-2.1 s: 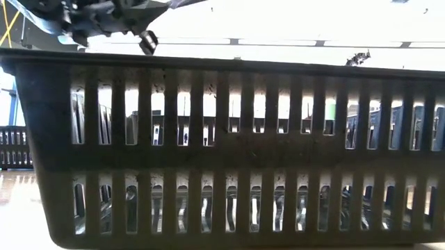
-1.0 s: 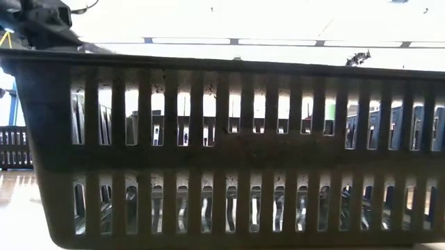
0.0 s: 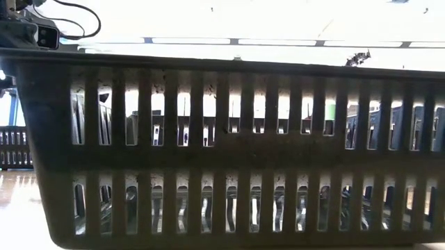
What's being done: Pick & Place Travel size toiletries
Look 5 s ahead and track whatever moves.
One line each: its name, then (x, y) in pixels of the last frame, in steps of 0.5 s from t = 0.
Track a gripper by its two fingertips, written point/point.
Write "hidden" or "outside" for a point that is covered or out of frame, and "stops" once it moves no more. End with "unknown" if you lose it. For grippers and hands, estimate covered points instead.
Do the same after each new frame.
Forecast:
left gripper: (84, 84)/(82, 89) (86, 86)/(83, 91) (70, 113)/(65, 116) (63, 119)/(52, 122) (79, 95)/(71, 99) (111, 53)/(107, 56) (145, 7)/(145, 10) (154, 12)/(153, 16) (160, 19)/(159, 23) (156, 15)/(155, 20) (153, 15)/(153, 21)

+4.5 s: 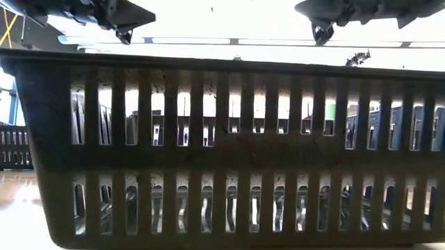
left gripper: (156, 15)/(155, 20) (153, 15)/(153, 21) (151, 16)/(151, 21) (149, 16)/(149, 21) (149, 14)/(149, 19) (149, 18)/(148, 24) (151, 18)/(150, 23) (152, 12)/(151, 17) (167, 33)/(165, 38) (171, 49)/(168, 53) (157, 70)/(150, 72)
right gripper: (295, 6)/(296, 10) (298, 8)/(299, 12) (302, 11)/(302, 15) (304, 11)/(304, 16) (300, 3)/(300, 7) (300, 8)/(300, 12) (296, 22)/(296, 25) (293, 26)/(294, 29) (293, 26)/(293, 30) (293, 27)/(293, 32) (295, 41)/(296, 46)

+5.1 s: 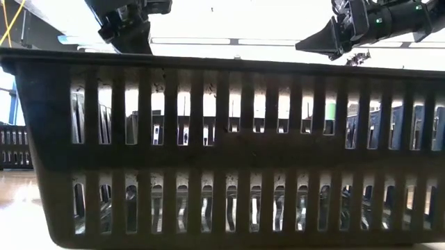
plastic-wrapped white packet: hidden hidden hidden hidden hidden hidden hidden hidden (171, 122) (183, 98) (195, 74)
left gripper: (153, 75)/(146, 76) (142, 107)/(132, 107) (135, 133)/(122, 133) (141, 138)/(125, 138) (143, 146)/(127, 146) (144, 147)/(131, 147) (146, 142)/(138, 143) (157, 126)/(151, 127) (173, 97)/(168, 99) (182, 70)/(178, 72) (191, 44)/(188, 46)

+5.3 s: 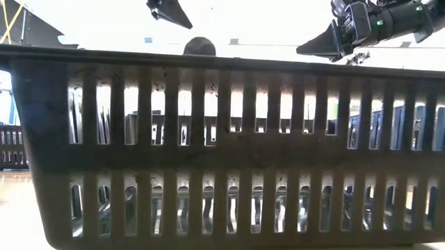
plastic-wrapped white packet: (200, 55) (213, 41) (212, 40) (211, 39) (211, 39) (210, 38) (209, 40) (210, 39) (211, 38) (211, 37) (214, 38)
left gripper: (193, 26)/(190, 29) (202, 15)/(200, 19) (204, 12)/(202, 17) (204, 12)/(202, 16) (204, 12)/(202, 16) (204, 12)/(202, 17) (204, 15)/(202, 18) (204, 14)/(202, 18) (206, 10)/(203, 15) (209, 9)/(206, 15) outside
right gripper: (296, 48)/(297, 53) (294, 35)/(295, 38) (276, 28)/(275, 37) (241, 37)/(244, 47) (217, 45)/(221, 54) (209, 44)/(213, 52) (209, 45)/(211, 51) (210, 44)/(211, 49) (209, 44)/(210, 49) (210, 43)/(211, 47) (213, 41)/(214, 46)

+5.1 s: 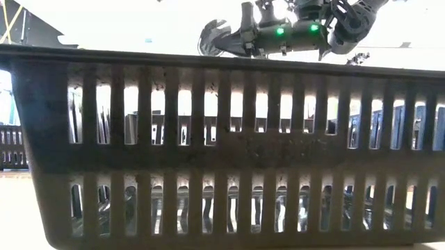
plastic-wrapped white packet: (215, 38) (230, 20) hidden hidden hidden (279, 54) (271, 110) (268, 133) stops
left gripper: outside (175, 7)/(175, 14) (166, 10)/(165, 17) (159, 14)/(158, 21) (157, 20)/(157, 27) (156, 24)/(155, 30) (155, 26)/(155, 31) (155, 26)/(154, 32) (154, 29)/(153, 35) stops
right gripper: (214, 41)/(215, 46) (233, 20)/(234, 26) outside outside outside (296, 26)/(306, 33) outside outside (316, 86)/(332, 88) (327, 103)/(346, 105) (333, 113)/(356, 115)

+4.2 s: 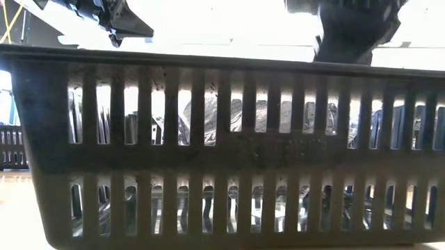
black slotted basket: (233, 151) (233, 151) (233, 151) (233, 151) (226, 149) stops
right gripper: (323, 97)/(341, 99) (329, 107)/(350, 109) (335, 117)/(359, 119) (341, 126)/(369, 128) (338, 130)/(369, 132) (318, 114)/(344, 117) (287, 85)/(302, 88) (262, 60)/(269, 64) (255, 46)/(261, 49) (248, 36)/(253, 39) (248, 36)/(253, 39)

